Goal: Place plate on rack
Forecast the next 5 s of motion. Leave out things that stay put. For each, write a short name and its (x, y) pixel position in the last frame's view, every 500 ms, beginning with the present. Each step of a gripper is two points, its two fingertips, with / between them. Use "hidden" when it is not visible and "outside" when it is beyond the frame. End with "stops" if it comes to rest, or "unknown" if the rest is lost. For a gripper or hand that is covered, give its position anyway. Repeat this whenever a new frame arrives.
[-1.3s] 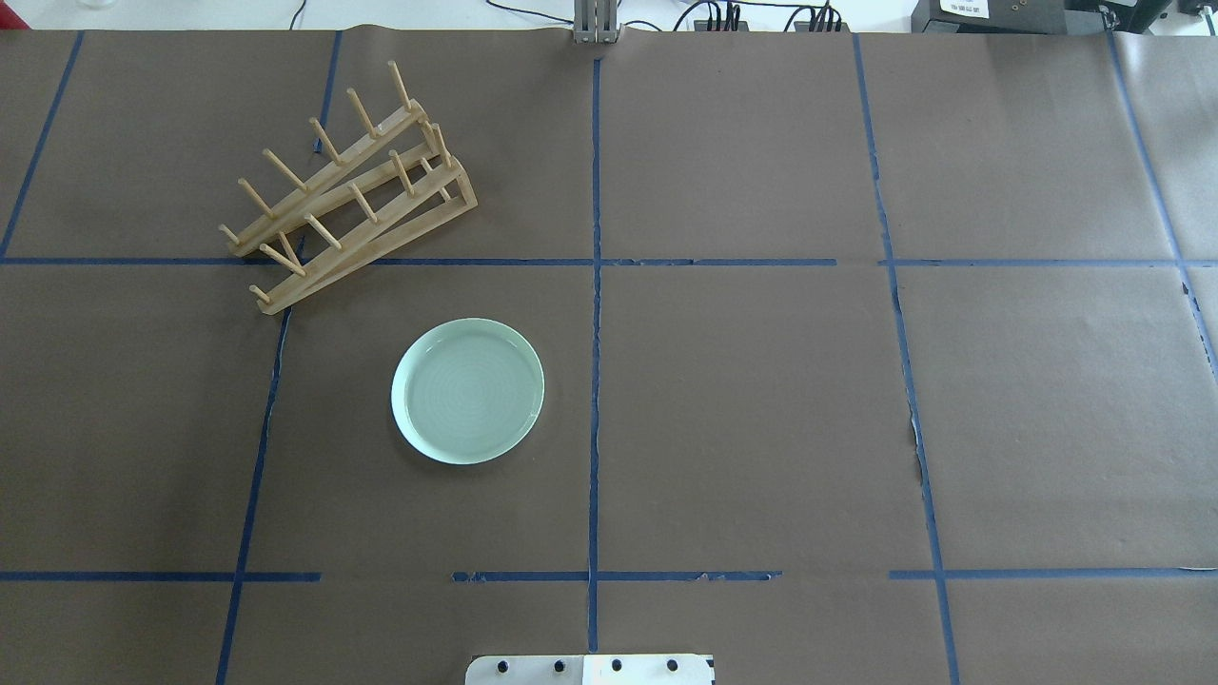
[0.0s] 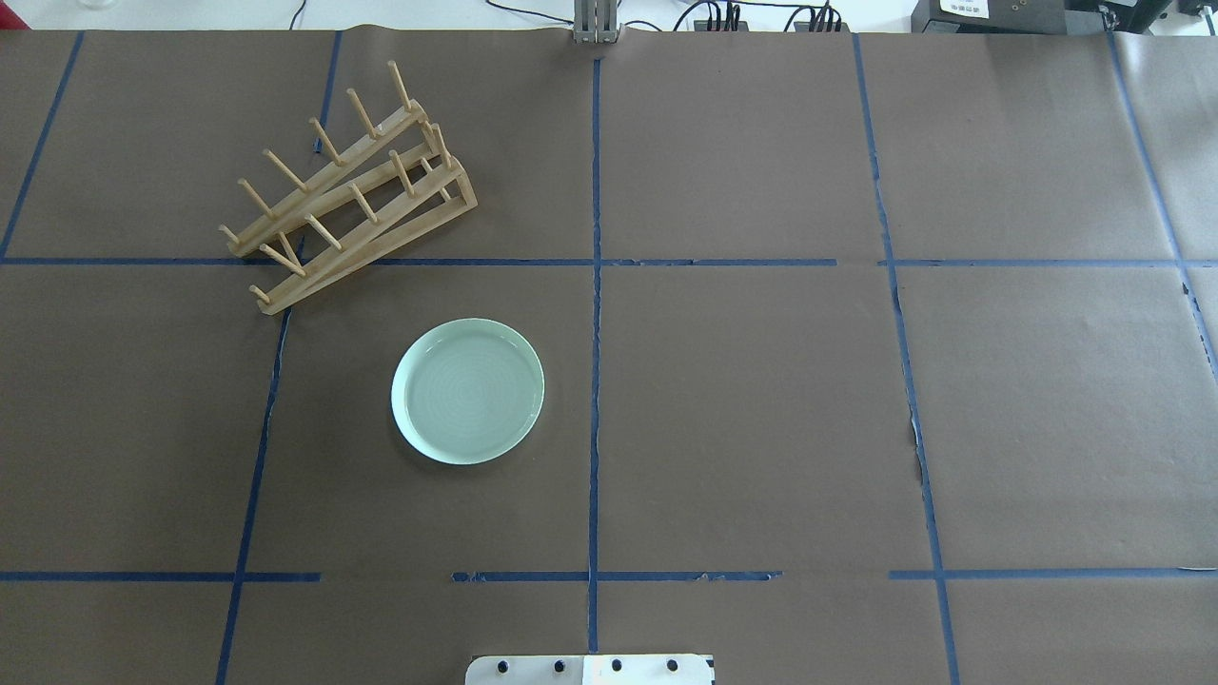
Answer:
pale green plate: (468, 390) (468, 390) (468, 390) (468, 390) (468, 390) (473, 385) (482, 375) (491, 364) (501, 293) (451, 107) (387, 26)
robot's left gripper: outside (78, 186)/(160, 177) (346, 234)/(426, 209) (492, 278)/(562, 254) (515, 331)/(570, 314) (524, 350)/(551, 342) (519, 355)/(541, 348) (542, 357)/(543, 357) (564, 248)/(566, 247) (486, 24)/(488, 22) outside

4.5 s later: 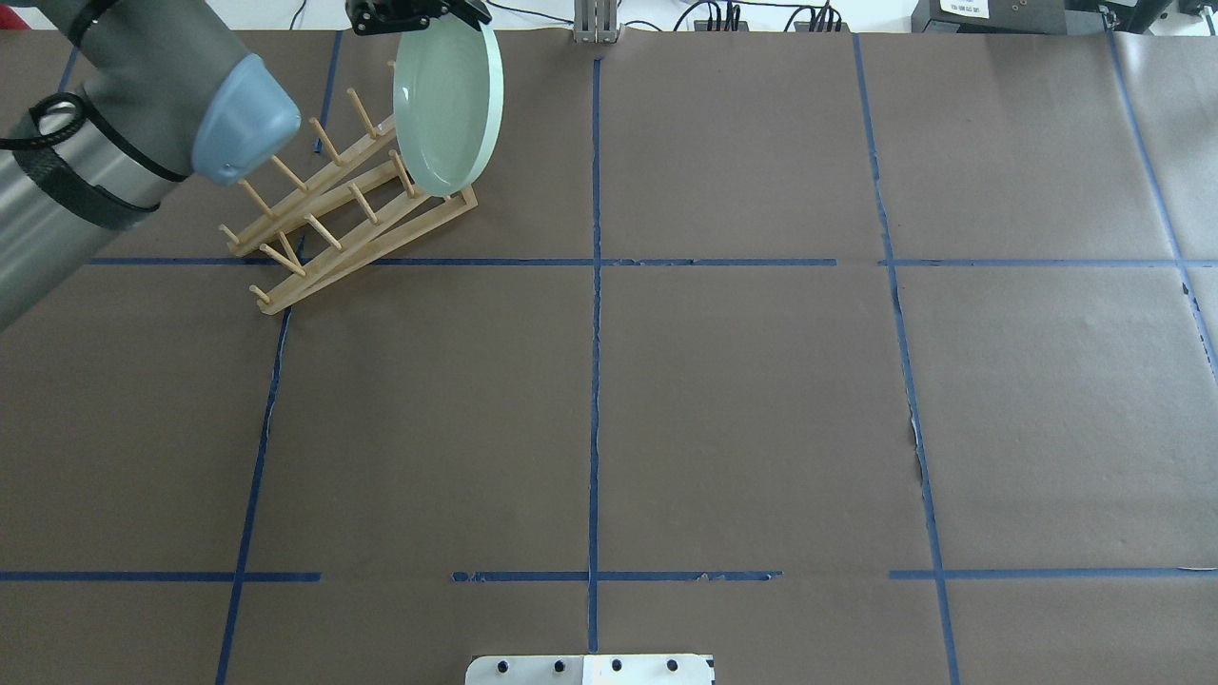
pale green plate: (449, 101) (385, 23) (359, 11) (360, 24) (374, 59) (384, 91) (397, 107) stops
robot's left gripper: (481, 18)/(483, 17) outside outside outside outside (363, 45)/(363, 43) (359, 68)/(366, 34) (331, 89)/(356, 27) (229, 141)/(284, 106) outside/(64, 168) outside

